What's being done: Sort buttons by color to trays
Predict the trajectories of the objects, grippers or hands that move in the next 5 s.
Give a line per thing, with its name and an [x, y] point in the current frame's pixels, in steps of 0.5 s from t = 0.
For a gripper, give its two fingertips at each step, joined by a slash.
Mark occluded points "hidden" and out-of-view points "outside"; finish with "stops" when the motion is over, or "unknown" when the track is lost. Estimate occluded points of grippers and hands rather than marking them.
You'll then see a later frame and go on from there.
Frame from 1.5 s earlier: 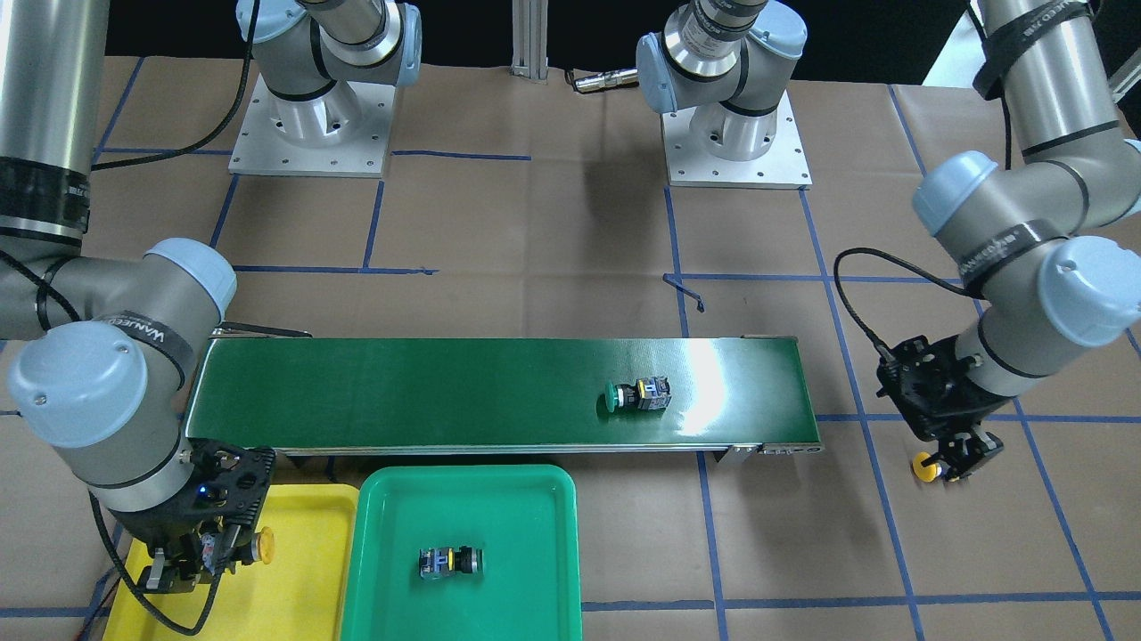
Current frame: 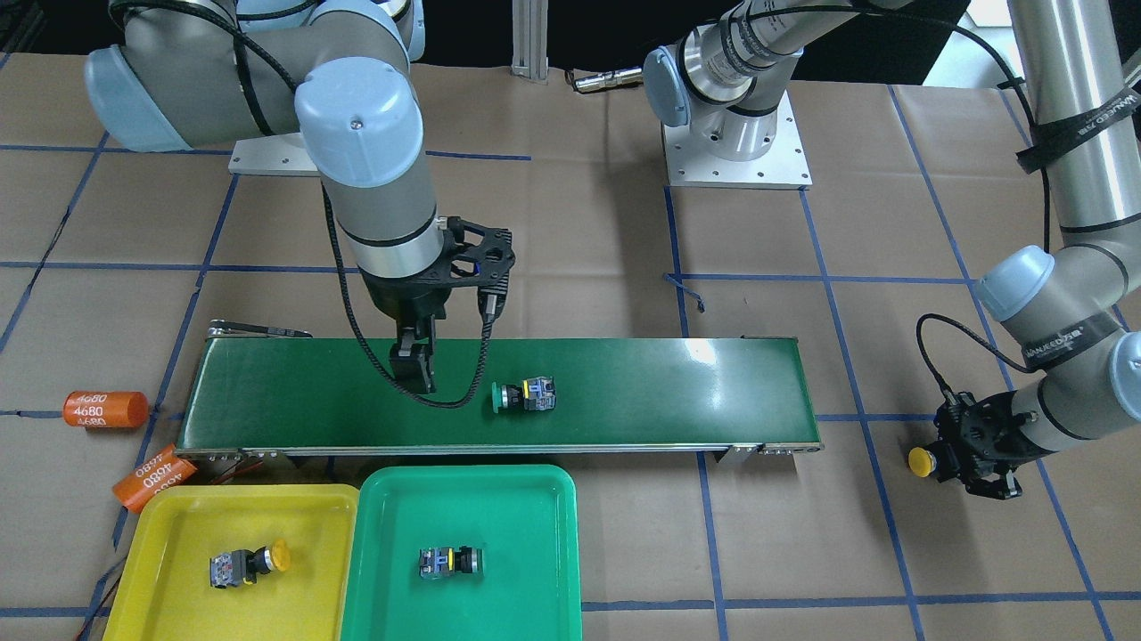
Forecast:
green-capped push button: [522, 395] [484, 395] [447, 394] [406, 398] [364, 404] [323, 411] [359, 477] [398, 545] [438, 613] stops
yellow-capped push button: [941, 463] [861, 430] [781, 396] [727, 384] [689, 383] [650, 383] [614, 383] [577, 383] [541, 383] [504, 383] [466, 383]
robot's left gripper: [938, 478]/[926, 451] [885, 456]/[874, 428] [765, 410]/[759, 382] [750, 403]/[734, 356] [772, 378]/[723, 326] [768, 306]/[696, 280] [776, 250]/[697, 244] [793, 240]/[710, 238] stops
robot's right gripper: [433, 321]/[421, 389] [481, 319]/[478, 384] [448, 340]/[454, 402] [403, 364]/[404, 423] [366, 392]/[365, 419] [318, 408]/[315, 431] [336, 495]/[332, 522] [424, 579]/[419, 615] [438, 522]/[428, 605] [418, 353]/[409, 432] [436, 336]/[432, 406]

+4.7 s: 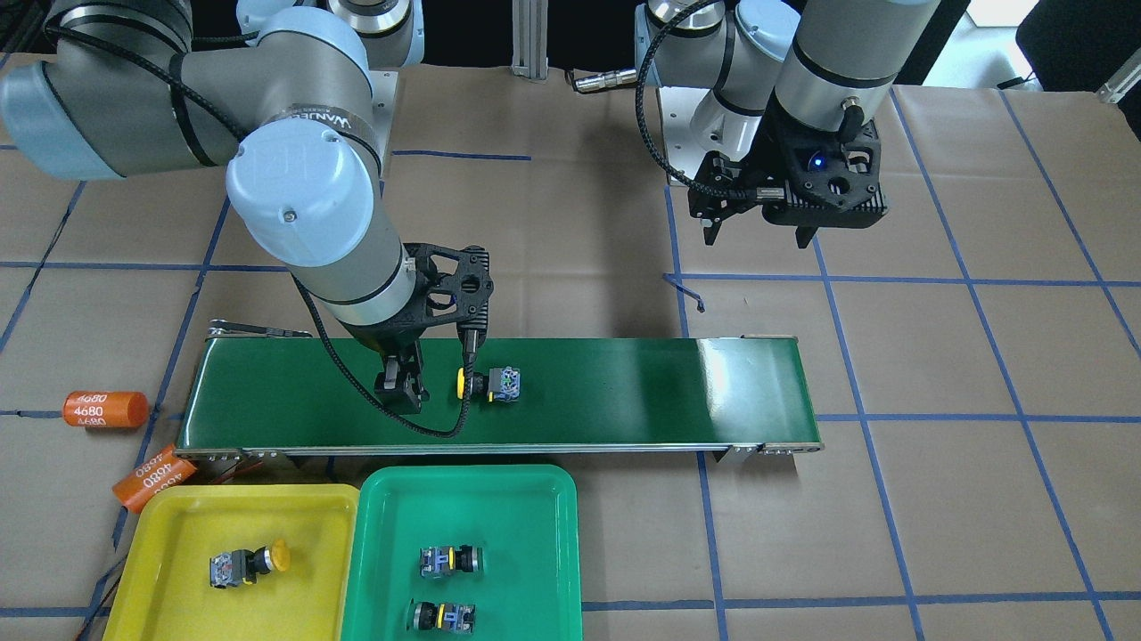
yellow-capped push button: [488, 383] [451, 383] [413, 384] [375, 387] [335, 394] [284, 479] [244, 577] [251, 596] [258, 616] stops
robot's right gripper: [425, 323]/[419, 400] [438, 350]/[434, 416] [419, 356]/[412, 418] [375, 368]/[367, 414] [329, 386]/[324, 409] [270, 455]/[263, 482] [221, 589]/[213, 620] [241, 602]/outside [251, 493]/[192, 573] [249, 367]/[155, 411] [275, 247]/[176, 260]

